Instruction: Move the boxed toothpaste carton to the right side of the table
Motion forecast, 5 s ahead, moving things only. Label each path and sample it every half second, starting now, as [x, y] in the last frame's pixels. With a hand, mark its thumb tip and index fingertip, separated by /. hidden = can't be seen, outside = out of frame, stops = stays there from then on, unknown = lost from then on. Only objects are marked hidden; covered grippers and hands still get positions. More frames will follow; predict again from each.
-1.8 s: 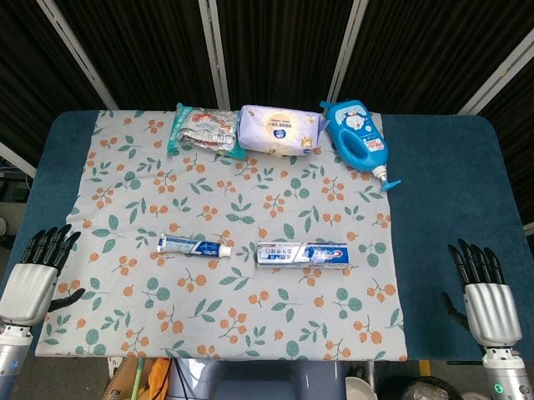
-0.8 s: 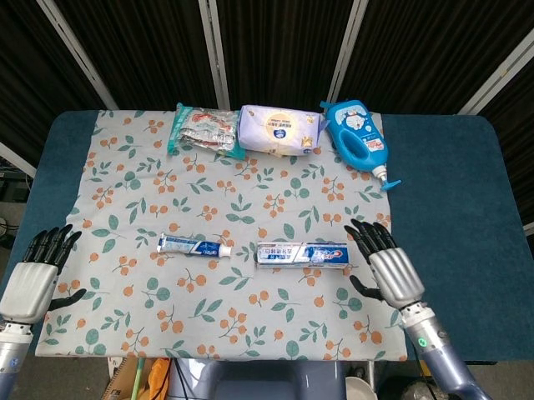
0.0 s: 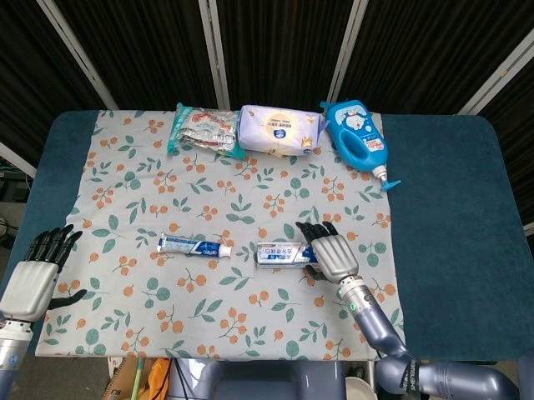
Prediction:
blue and white toothpaste carton: [302, 255] [300, 255] [309, 254] [337, 247] [344, 243] [347, 242] [348, 240] [348, 239] [342, 244] stops
toothpaste tube with white cap: [194, 247] [194, 247] [194, 247] [194, 247] [194, 247] [196, 247] [200, 243] [205, 218] [239, 199] [265, 204] [287, 208]
left robot hand: [85, 291]/[81, 232] [87, 290]/[82, 232] [90, 286]/[85, 227] [129, 259]/[139, 215] [162, 251]/[177, 216] [171, 258]/[186, 228] [178, 252]/[195, 227] [181, 222]/[201, 200] [214, 199]/[240, 179] [242, 202]/[267, 183] [264, 205]/[288, 187]
right robot hand: [307, 267]/[297, 223] [309, 267]/[305, 242] [317, 266]/[315, 242] [347, 261]/[347, 237] [352, 258]/[353, 234] [355, 256]/[355, 232] [356, 255]/[357, 231] [356, 254]/[357, 230] [350, 259]/[351, 233] stops

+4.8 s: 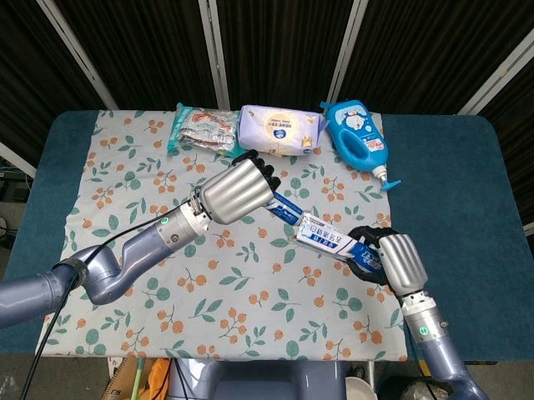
blue and white toothpaste carton: [340, 244] [344, 239] [364, 233] [384, 219] [403, 209] [431, 199] [486, 198] [471, 202] [446, 204] [439, 202] [426, 202]
toothpaste tube with white cap: [278, 204] [300, 214] [333, 197] [368, 180] [400, 163] [448, 146] hidden hidden [502, 208] [493, 206] hidden
left robot hand: [255, 202]/[278, 182] [279, 209]/[303, 193] [341, 208]/[371, 168] [363, 217]/[414, 175] [296, 218]/[353, 172] [156, 217]/[197, 170] [101, 243]/[114, 202] [99, 260]/[109, 219] [98, 260]/[107, 217] [98, 258]/[104, 215] [97, 258]/[103, 214]
right robot hand: [348, 259]/[350, 233] [350, 256]/[352, 230] [357, 245]/[368, 216] [380, 236]/[395, 206] [397, 223]/[420, 197] [418, 212]/[451, 188] [491, 206]/[509, 190] [470, 206]/[491, 184] [421, 212]/[443, 177] [417, 210]/[441, 180] [407, 212]/[425, 172]

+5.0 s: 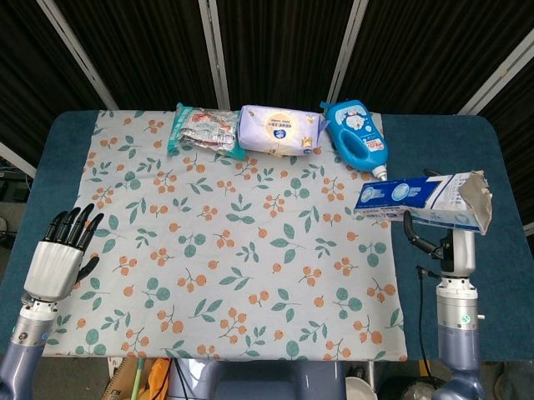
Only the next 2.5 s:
blue and white toothpaste carton: [426, 202] [421, 201] [399, 227] [388, 257] [363, 271] [343, 277]
right robot hand: [407, 212]/[425, 172] [405, 214]/[423, 182] [392, 241]/[406, 218] [386, 271]/[386, 243] [367, 285]/[361, 248] [350, 291]/[343, 243]

